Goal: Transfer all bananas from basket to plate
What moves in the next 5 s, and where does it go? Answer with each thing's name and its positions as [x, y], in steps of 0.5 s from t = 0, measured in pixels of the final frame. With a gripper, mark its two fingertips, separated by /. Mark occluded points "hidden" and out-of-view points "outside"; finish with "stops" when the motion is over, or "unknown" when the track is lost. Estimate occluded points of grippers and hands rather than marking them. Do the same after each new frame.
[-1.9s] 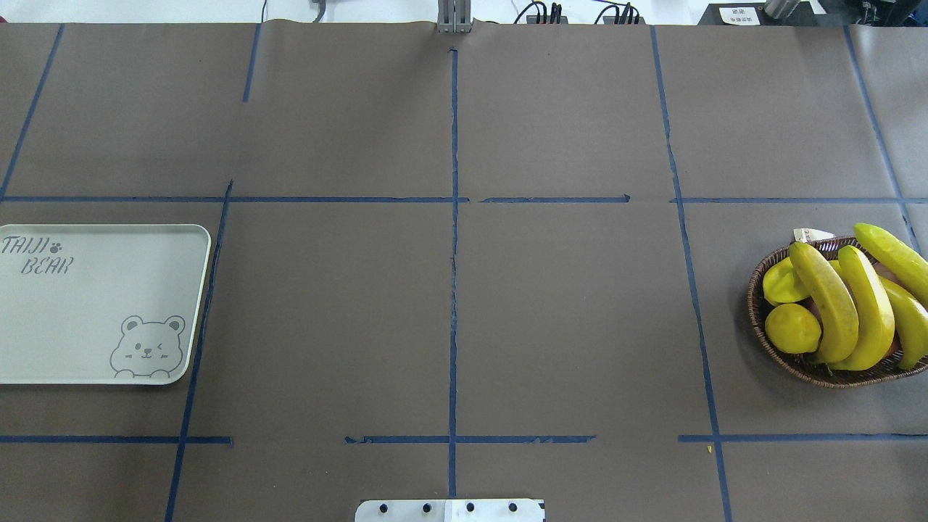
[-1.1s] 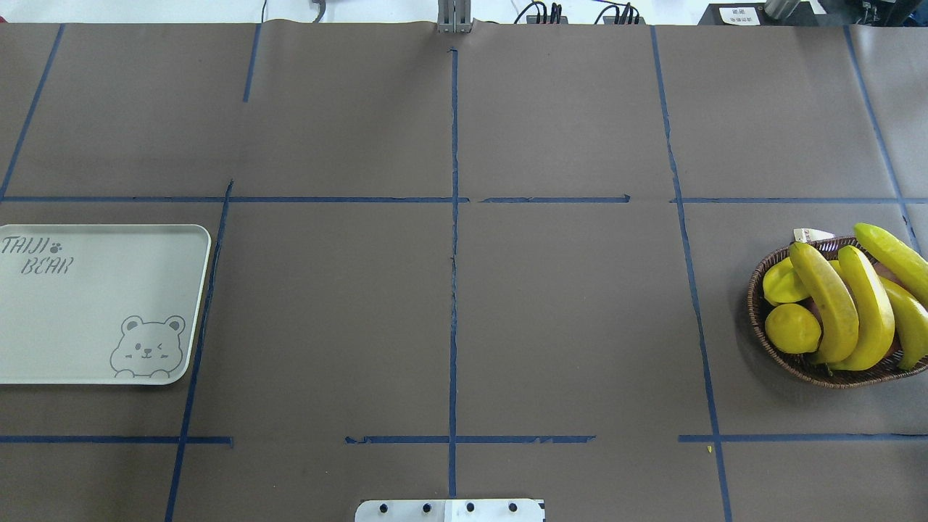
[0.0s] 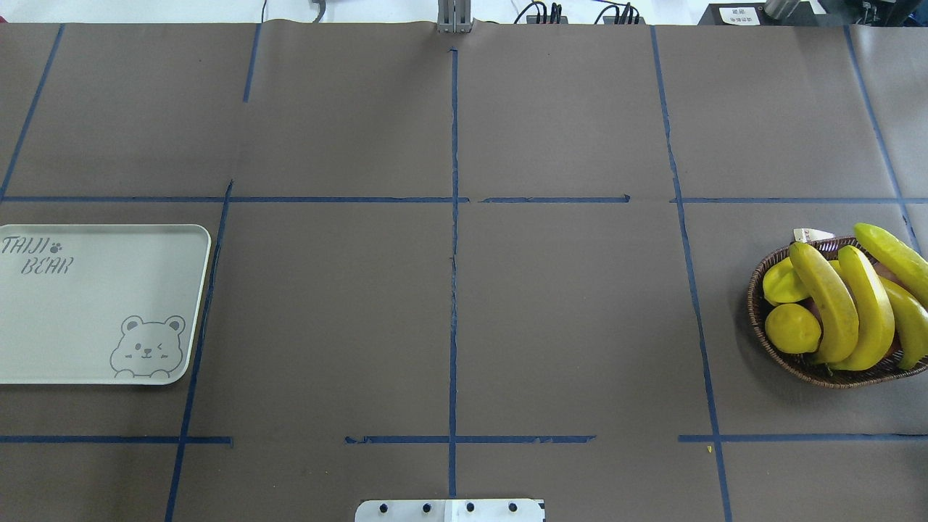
bright yellow banana: [898, 262] [898, 262] [896, 261] [900, 257] [914, 216] [917, 173] [903, 177] [759, 186] [608, 198] [516, 210] [460, 222]
robot's left gripper: outside outside outside outside outside outside outside outside [69, 182]/[115, 188] [250, 203]/[296, 205] [327, 200]/[377, 200]
robot's right gripper: outside [923, 311]/outside [916, 310]/outside [918, 305]/outside outside outside [875, 230]/[894, 226] [723, 227]/[743, 226] [583, 246]/[604, 247] [494, 256]/[517, 258] [442, 267]/[466, 269]

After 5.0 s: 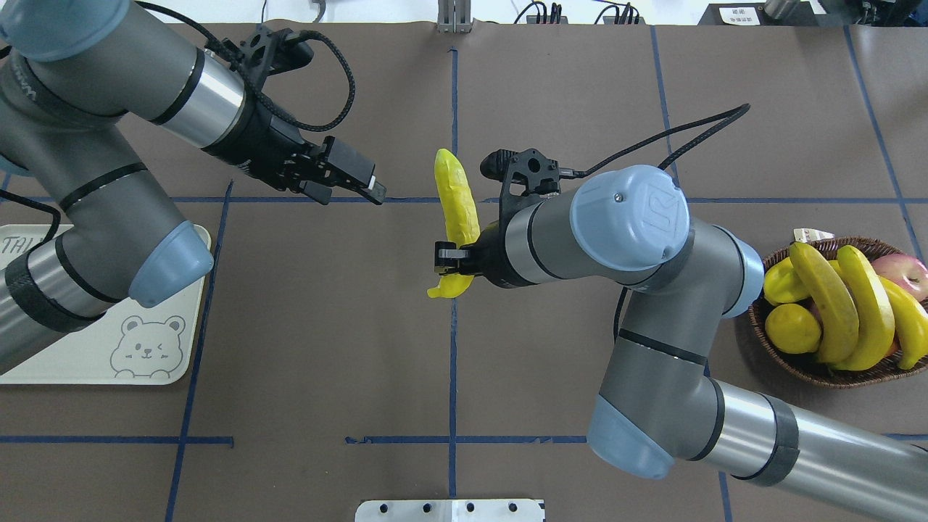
bright yellow banana: [458, 222] [443, 228] [437, 229] [434, 231] [430, 233] [425, 235] [329, 231] [223, 236] [97, 262] [23, 279] [11, 280]
robot's left gripper: [328, 199]/[378, 199] [384, 202]/[435, 194] [412, 218]/[457, 207] [429, 225]/[457, 218] [433, 225]/[451, 221] [428, 227]/[446, 223] [355, 239]/[372, 234] [217, 223]/[235, 217] [71, 253]/[91, 245] outside/[6, 248] outside
robot's right gripper: [441, 267]/[465, 269] [419, 275]/[444, 277] [413, 274]/[437, 278] [410, 276]/[434, 279] [404, 276]/[443, 281] [393, 272]/[454, 281] [431, 258]/[491, 270] [519, 238]/[575, 254] [595, 245]/[656, 255] [677, 250]/[740, 250] [717, 254]/[780, 248]

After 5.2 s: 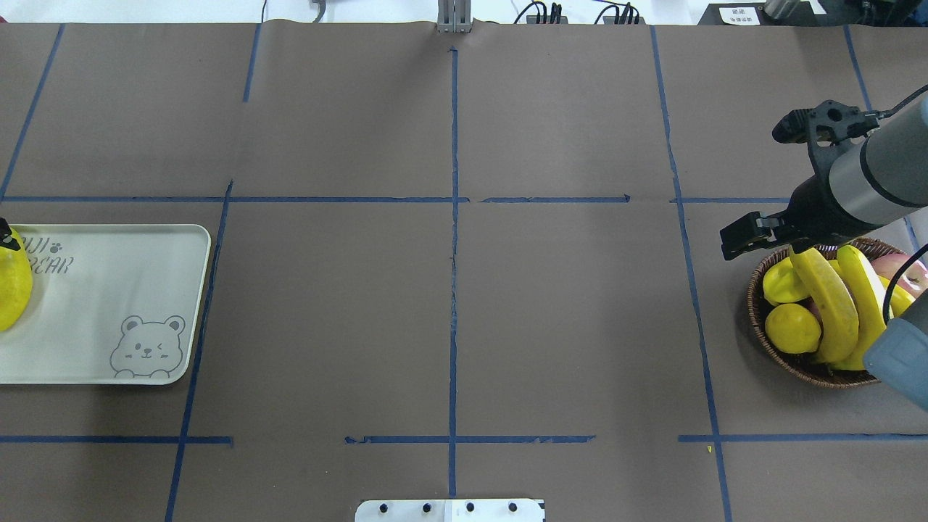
golden yellow banana: [828, 300] [828, 300] [828, 300] [828, 300] [828, 300] [826, 302] [824, 303] [823, 300] [826, 287] [775, 258] [682, 252]
robot's left gripper: outside/[5, 248] outside/[11, 206] outside/[16, 192] outside/[14, 194] outside/[14, 194] outside/[14, 194] outside/[15, 195] outside/[16, 195] outside/[22, 191] [46, 189]/[87, 157] [163, 187]/[203, 155]
robot's right gripper: [725, 255]/[788, 248] [788, 275]/[850, 262] [815, 300]/[871, 289] [799, 322]/[850, 310] [808, 330]/[855, 314] [811, 332]/[850, 318] [815, 334]/[848, 322] [814, 329]/[839, 320] [821, 311]/[845, 304] [766, 282]/[789, 276] [662, 259]/[686, 259]

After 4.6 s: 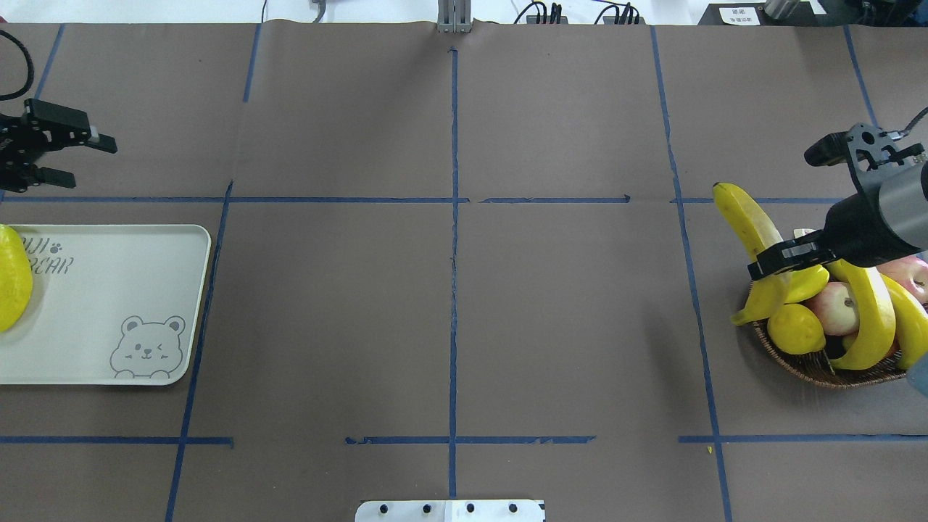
golden yellow banana: [760, 252] [663, 252] [567, 251] [487, 257] [443, 269] [434, 277] [437, 282] [440, 284] [415, 277] [339, 271] [219, 276]
robot's left gripper: [71, 182]/[111, 151] [180, 186]/[220, 152] [281, 195]/[322, 152] [374, 211]/[416, 164] [410, 242]/[452, 197] [424, 254]/[463, 215] [434, 251]/[462, 223] [437, 242]/[452, 227] [424, 241]/[438, 226] [349, 230]/[364, 217] [225, 241]/[243, 229]
robot's right gripper: [749, 275]/[771, 270] [644, 261]/[667, 261] [548, 272]/[570, 276] [464, 283]/[488, 288] [420, 289]/[445, 294] [411, 292]/[437, 297] [410, 292]/[436, 297] [401, 290]/[448, 299] [402, 285]/[462, 297] [481, 266]/[539, 281] [556, 255]/[616, 264]

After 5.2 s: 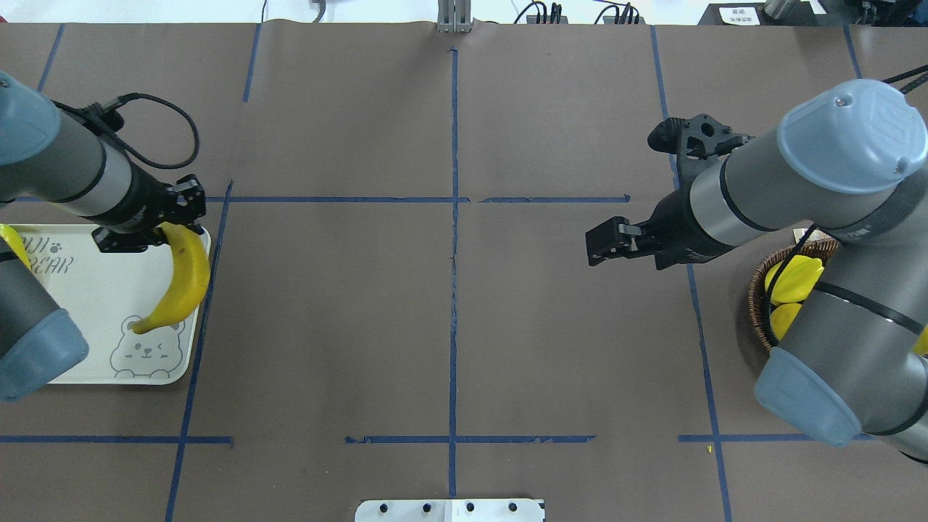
golden yellow banana: [183, 277] [101, 275] [45, 276] [41, 282] stops
robot's left gripper: [178, 242]/[197, 230] [61, 234]/[83, 223] [33, 242]/[53, 231] [23, 255]/[42, 245] outside/[41, 225] [22, 219]/[71, 191] [78, 226]/[128, 201] [91, 227]/[140, 203] stops
robot's right gripper: [590, 259]/[651, 262] [720, 260]/[781, 247] [795, 254]/[854, 236] [803, 256]/[862, 236] [805, 256]/[864, 237] [829, 276]/[891, 257] [850, 291]/[914, 276] [855, 297]/[914, 293] [840, 322]/[897, 322] [841, 340]/[897, 339] [840, 346]/[888, 344]

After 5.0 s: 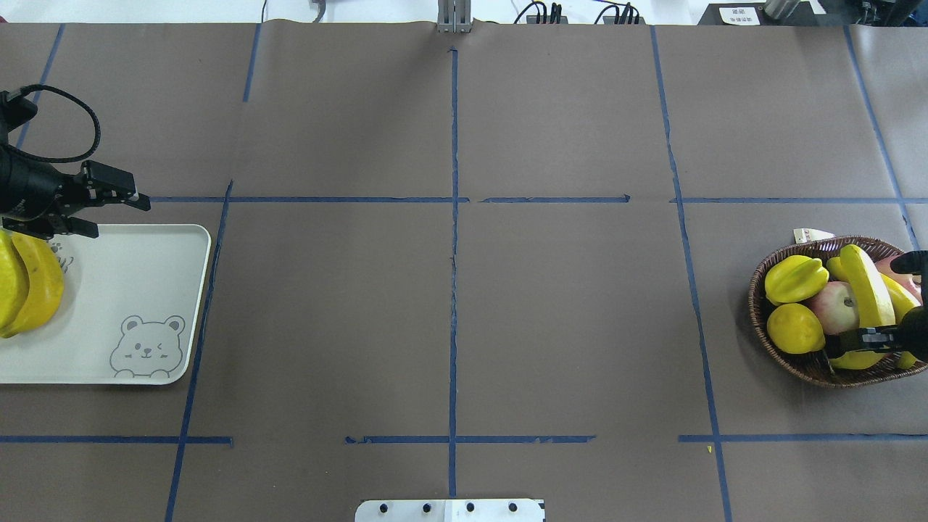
yellow banana with dark tip: [869, 307] [866, 306] [863, 304] [875, 298] [887, 283] [825, 242] [698, 219] [586, 224] [500, 227] [437, 240] [420, 248]
robot's left gripper: [96, 231]/[145, 206] [96, 231]/[145, 206] [99, 232]/[149, 208] [104, 236]/[153, 213] [105, 237]/[154, 213] [119, 235]/[168, 212] [199, 203]/[246, 185] [273, 193]/[321, 175] [357, 199]/[408, 182] [393, 212]/[445, 194] [404, 219]/[452, 203]
robot's right gripper: [840, 346]/[888, 344] [845, 345]/[876, 345] [846, 342]/[872, 341] [860, 335]/[886, 334] [874, 325]/[905, 323] [812, 284]/[843, 282] [681, 261]/[709, 261] [551, 271]/[575, 273] [452, 269]/[476, 274] [408, 274]/[432, 279] [392, 284]/[415, 290]

